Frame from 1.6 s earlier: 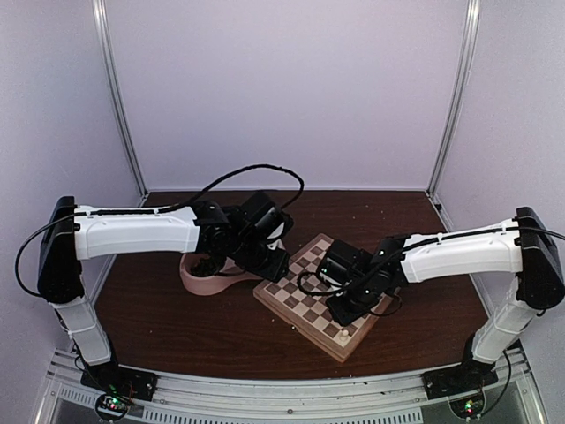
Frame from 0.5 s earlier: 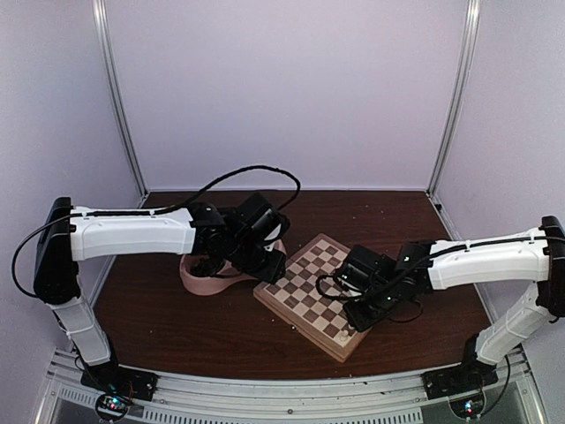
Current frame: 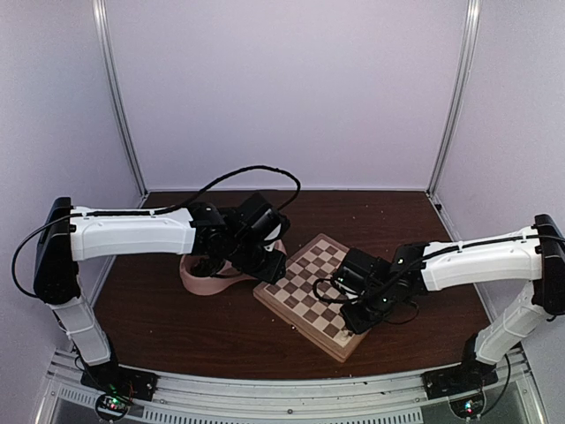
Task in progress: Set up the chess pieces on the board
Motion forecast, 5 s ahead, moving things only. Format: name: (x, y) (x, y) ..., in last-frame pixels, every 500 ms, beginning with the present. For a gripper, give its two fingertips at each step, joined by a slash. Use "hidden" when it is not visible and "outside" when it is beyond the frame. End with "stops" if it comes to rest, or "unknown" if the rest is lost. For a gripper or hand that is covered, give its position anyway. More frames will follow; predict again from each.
white chess piece: hidden hidden (267, 255) (267, 255) (267, 255) (267, 255) (267, 255) (267, 255) (264, 245) (263, 229) (285, 248)
robot's left gripper: (269, 268)/(284, 274) (269, 268)/(283, 274) (254, 258)/(269, 262) (237, 245)/(252, 249) (245, 240)/(255, 243) (250, 246)/(261, 249) (256, 254)/(266, 257) (263, 255)/(270, 258) (262, 249)/(265, 250) (260, 219)/(263, 220) (284, 242)/(288, 243)
robot's right gripper: (347, 327)/(353, 324) (345, 320)/(357, 313) (356, 280)/(370, 274) (359, 267)/(373, 263) (365, 264)/(379, 260) (366, 264)/(380, 259) (366, 264)/(380, 260) (371, 265)/(385, 261) stops

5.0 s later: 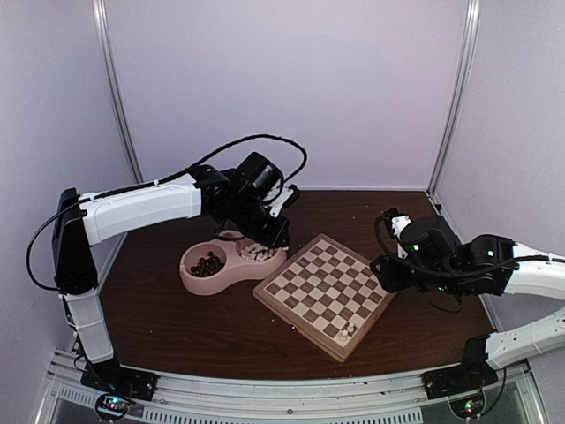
white chess piece: (285, 248) hidden hidden hidden hidden hidden hidden hidden hidden (289, 283) (306, 281)
robot's left gripper: (284, 242)/(288, 243) (292, 257)/(296, 258) (283, 279)/(286, 281) (279, 279)/(283, 280) (279, 279)/(286, 281) (277, 275)/(288, 279) (274, 279)/(288, 286) (273, 281)/(285, 289) (280, 286)/(283, 288) (285, 284)/(287, 287) (300, 283)/(302, 286)
robot's right gripper: (372, 265)/(386, 261) (371, 264)/(385, 260) (371, 265)/(385, 262) (371, 267)/(385, 263) (371, 267)/(385, 263) (371, 266)/(385, 263) (365, 271)/(379, 267) (361, 273)/(376, 269) (355, 276)/(370, 271) (321, 272)/(334, 271) (311, 271)/(321, 273)

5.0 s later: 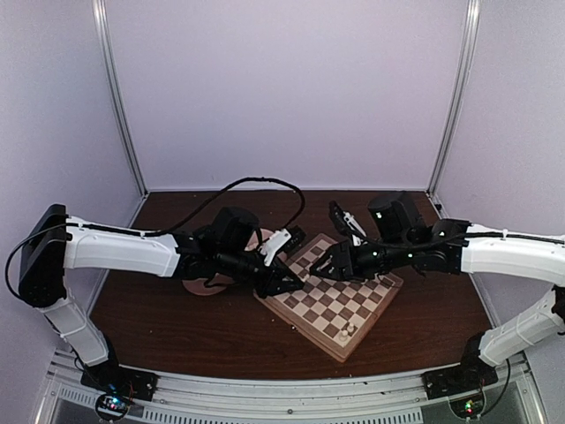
robot's left gripper: (300, 283)/(302, 286) (304, 284)/(305, 287) (305, 281)/(306, 284) (306, 282)/(307, 286) (298, 273)/(307, 286) (266, 243)/(284, 250) (256, 245)/(275, 252) (255, 247)/(274, 255) (257, 249)/(275, 256) (257, 253)/(275, 260) (259, 254)/(276, 261)
robot's right gripper: (311, 271)/(321, 273) (309, 274)/(318, 276) (309, 275)/(318, 277) (308, 276)/(311, 277) (332, 279)/(335, 279) (340, 297)/(342, 295) (331, 313)/(334, 310) (333, 318)/(338, 313) (332, 317)/(338, 312) (334, 317)/(338, 313) (337, 318)/(341, 315)

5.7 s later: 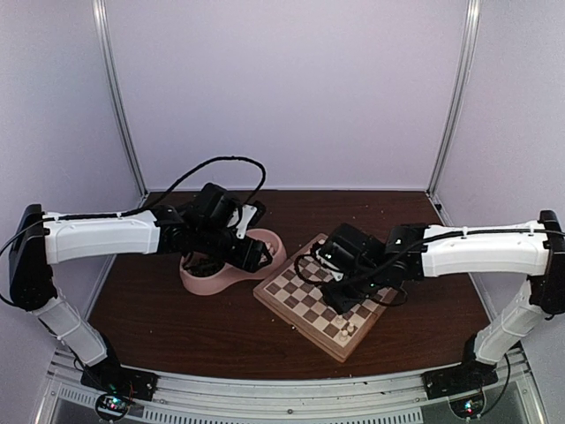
white chess piece: hidden (265, 252) (265, 252) (265, 252) (265, 252) (265, 253) (265, 252) (274, 246) (288, 244) (303, 252) (303, 256)
robot's left gripper: (252, 253)/(271, 261) (247, 228)/(268, 236) (247, 240)/(264, 246) (256, 251)/(267, 255) (258, 247)/(269, 250) (260, 251)/(270, 253) (263, 252)/(268, 253) (259, 232)/(263, 232) (286, 240)/(290, 237) (301, 252)/(306, 248) (302, 255)/(306, 252)
robot's right gripper: (326, 301)/(343, 288) (338, 270)/(362, 258) (335, 268)/(367, 252) (339, 272)/(370, 258) (341, 271)/(372, 258) (346, 272)/(376, 259) (346, 273)/(376, 260) (336, 280)/(362, 268) (308, 257)/(325, 248) (303, 258)/(316, 250) (305, 261)/(313, 256)

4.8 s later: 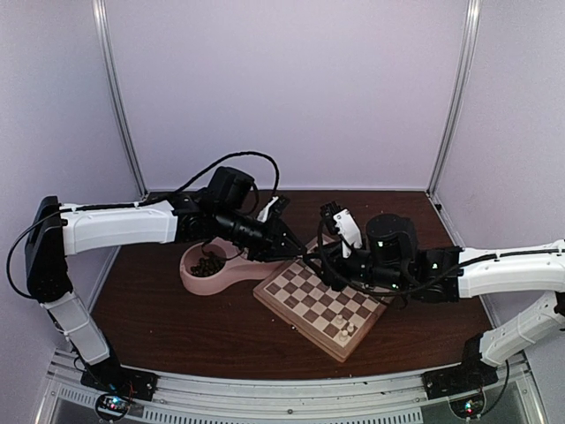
white chess piece: (304, 255) (303, 257) (304, 258) (305, 259) hidden hidden hidden hidden hidden (328, 314) (328, 315)
robot's left gripper: (302, 255)/(306, 252) (303, 255)/(307, 252) (304, 258)/(309, 255) (305, 259)/(309, 255) (284, 261)/(298, 258) (256, 246)/(271, 250) (233, 245)/(250, 251) (229, 243)/(245, 249) stops
robot's right gripper: (305, 257)/(315, 251) (306, 260)/(312, 256) (306, 260)/(311, 257) (304, 263)/(307, 261) (318, 278)/(321, 277) (311, 295)/(313, 293) (316, 311)/(318, 309) (327, 316)/(329, 313) (330, 315)/(334, 310) (324, 313)/(331, 302) (326, 312)/(332, 304)

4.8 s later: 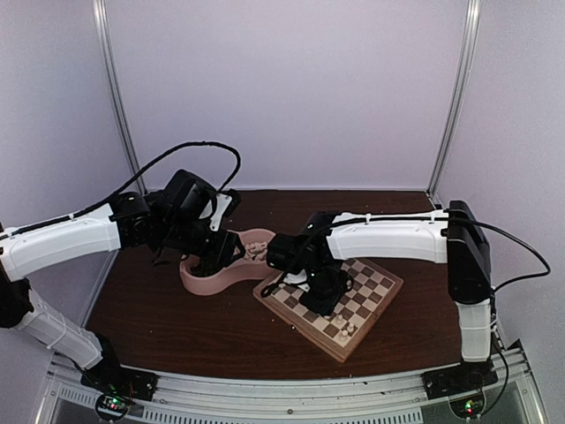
robot's left gripper: (227, 246)/(244, 253) (227, 247)/(244, 254) (228, 249)/(245, 256) (229, 250)/(245, 257) (225, 252)/(242, 259) (238, 247)/(251, 251) (240, 246)/(254, 251) (244, 252)/(258, 256) (245, 258)/(257, 261) stops
robot's right gripper: (326, 312)/(333, 302) (325, 312)/(330, 305) (328, 311)/(331, 307) (326, 314)/(333, 304) (326, 269)/(335, 262) (337, 261)/(347, 255) (340, 261)/(349, 256) (340, 264)/(350, 258) (339, 263)/(349, 258) (339, 263)/(348, 258) (344, 264)/(353, 258)

